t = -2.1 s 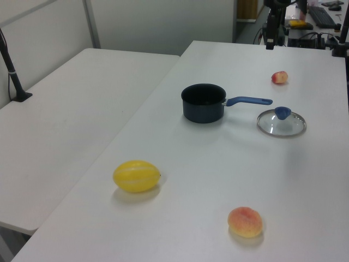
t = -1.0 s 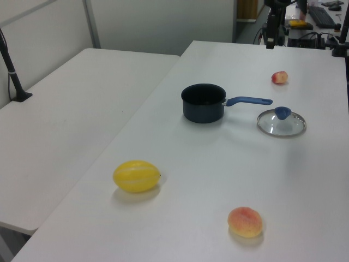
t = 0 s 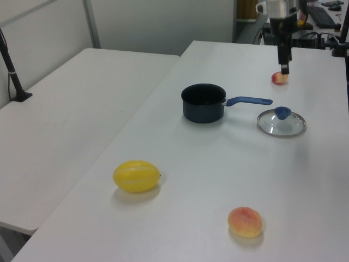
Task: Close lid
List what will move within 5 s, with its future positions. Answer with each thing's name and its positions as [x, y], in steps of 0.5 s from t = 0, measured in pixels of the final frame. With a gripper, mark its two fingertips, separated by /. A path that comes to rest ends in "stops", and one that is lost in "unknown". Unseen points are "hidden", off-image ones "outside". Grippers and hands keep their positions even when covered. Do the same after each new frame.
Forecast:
glass lid with blue knob: [281, 122] [281, 122] [281, 122] [281, 122] [281, 122] [281, 122] [282, 121] [283, 118] [285, 115] [283, 93] [269, 68]
gripper: [288, 61]/[285, 74] [298, 80]/[295, 93] [291, 92]/[288, 105] [286, 98]/[282, 111] [286, 100]/[282, 113] [286, 104]/[282, 117] [284, 107]/[281, 119] [284, 109]/[282, 119] [287, 106]/[284, 116] [288, 81]/[285, 90] [277, 54]/[273, 61]

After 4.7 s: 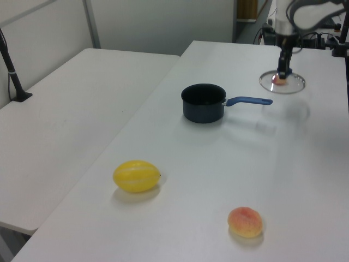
glass lid with blue knob: [282, 81] [260, 59] [232, 61] [214, 73] [204, 81] [202, 87] [203, 90] [203, 90] [203, 91] stops
gripper: [286, 70]/[282, 78] [266, 48]/[261, 53] [239, 52]/[228, 56] [222, 64]/[210, 67] [213, 73]/[201, 77] [211, 81]/[199, 84] [211, 81]/[200, 85] [211, 82]/[200, 87] [212, 83]/[200, 88] [213, 82]/[199, 88] [214, 74]/[198, 81]

